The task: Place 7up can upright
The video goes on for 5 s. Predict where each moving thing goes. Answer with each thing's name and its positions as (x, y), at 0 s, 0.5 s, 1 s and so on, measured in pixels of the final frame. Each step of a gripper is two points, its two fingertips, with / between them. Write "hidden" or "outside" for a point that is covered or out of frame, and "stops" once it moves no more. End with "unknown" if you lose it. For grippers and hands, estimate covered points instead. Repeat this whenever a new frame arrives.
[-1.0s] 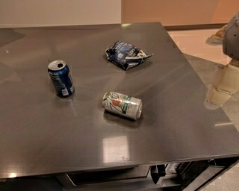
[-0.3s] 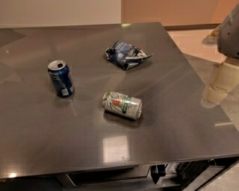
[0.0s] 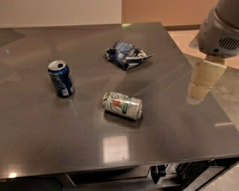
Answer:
silver and green 7up can: (122, 106) (122, 106) (122, 106) (122, 106) (122, 106) (122, 106) (122, 106) (125, 99) (127, 93) (132, 80) (136, 71)
robot gripper with beige fingers: (192, 101)/(191, 45) (165, 99)/(169, 48) (145, 105)/(152, 56) (130, 114)/(138, 66) (119, 121)/(128, 75) (115, 120)/(124, 78) (113, 117)/(121, 84) (117, 107)/(123, 90) (118, 100)/(125, 84) (124, 87)/(130, 72) (128, 78)/(133, 63)

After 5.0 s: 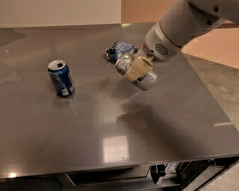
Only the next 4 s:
silver and green 7up can: (136, 71) (138, 71) (140, 74) (142, 79) (142, 83) (142, 86) (141, 88) (140, 90) (139, 90)
robot gripper with beige fingers: (128, 78)/(133, 63) (131, 77)/(135, 61) (134, 81)/(137, 64) (136, 86)/(139, 69) (137, 89)/(139, 73) (136, 92)/(139, 76) (136, 95)/(138, 78) (135, 96)/(138, 80) (134, 97)/(137, 80)

